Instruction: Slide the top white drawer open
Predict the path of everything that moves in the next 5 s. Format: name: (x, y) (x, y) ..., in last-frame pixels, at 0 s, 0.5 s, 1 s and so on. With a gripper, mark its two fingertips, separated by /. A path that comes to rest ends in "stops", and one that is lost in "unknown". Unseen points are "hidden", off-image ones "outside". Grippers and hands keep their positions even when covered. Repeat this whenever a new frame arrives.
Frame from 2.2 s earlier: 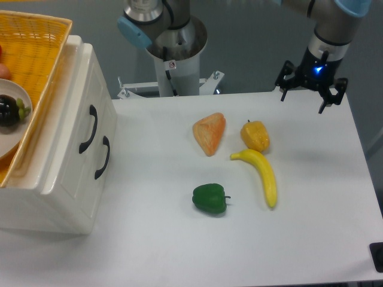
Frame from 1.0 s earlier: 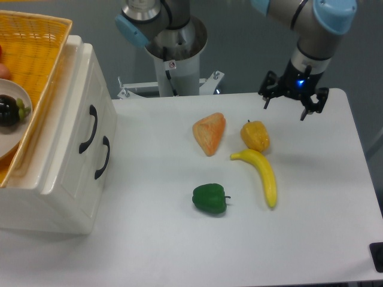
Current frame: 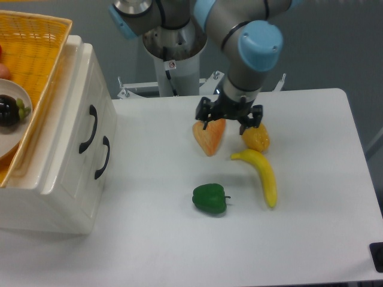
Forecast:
gripper: (240, 131)/(206, 127) (206, 137)/(172, 132) (175, 142)/(141, 135) (153, 141)/(119, 133) (140, 141)/(105, 132) (137, 142)/(102, 134) (136, 140)/(101, 132) (130, 139)/(95, 131) (130, 139)/(95, 131) (128, 139)/(93, 130) (126, 139)/(91, 130)

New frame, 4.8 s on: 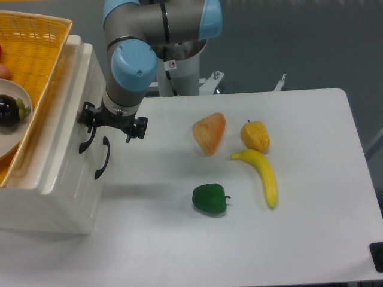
top white drawer: (31, 127) (31, 127) (31, 127) (35, 129) (47, 130) (62, 131) (77, 129) (88, 128) (95, 128) (101, 127) (104, 128)
gripper: (126, 139)/(91, 130) (126, 139)/(91, 130) (127, 139)/(92, 130) (131, 141)/(97, 133) (142, 142)/(108, 135) (157, 142)/(123, 137) (171, 140)/(138, 134) (181, 139)/(148, 132) (189, 139)/(156, 132) (195, 136)/(162, 128) (197, 136)/(164, 128)

